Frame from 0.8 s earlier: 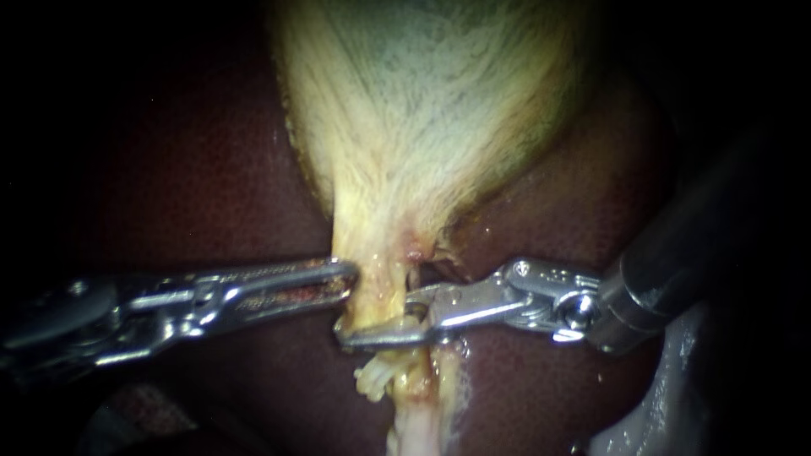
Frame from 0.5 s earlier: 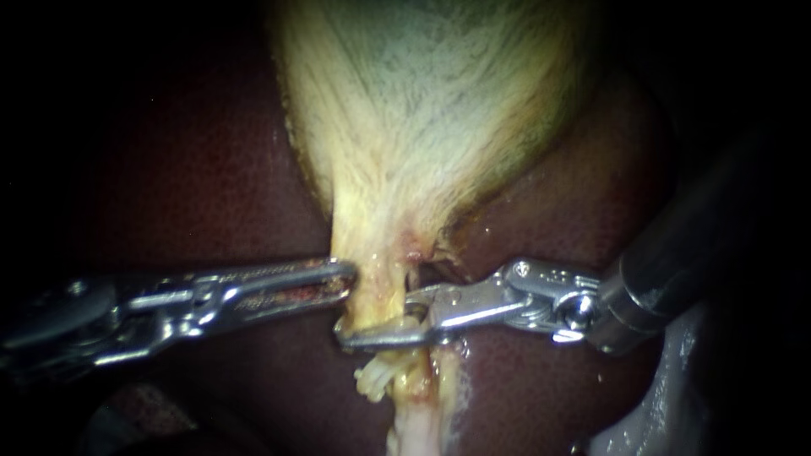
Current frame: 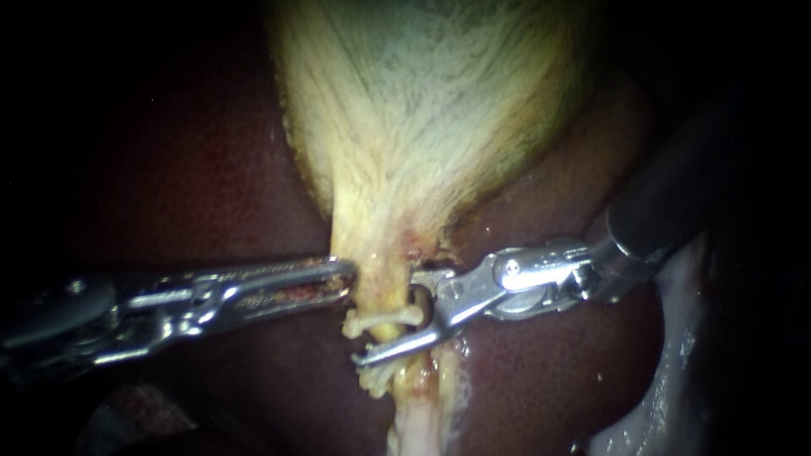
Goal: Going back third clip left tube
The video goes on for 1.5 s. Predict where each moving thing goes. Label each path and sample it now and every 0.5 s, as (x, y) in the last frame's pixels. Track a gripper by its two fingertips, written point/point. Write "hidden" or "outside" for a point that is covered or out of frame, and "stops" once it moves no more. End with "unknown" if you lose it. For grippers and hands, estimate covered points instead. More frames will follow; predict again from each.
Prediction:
right gripper: (354, 360)/(376, 279) (403, 352)/(401, 272) (452, 341)/(442, 263) (479, 342)/(469, 262)

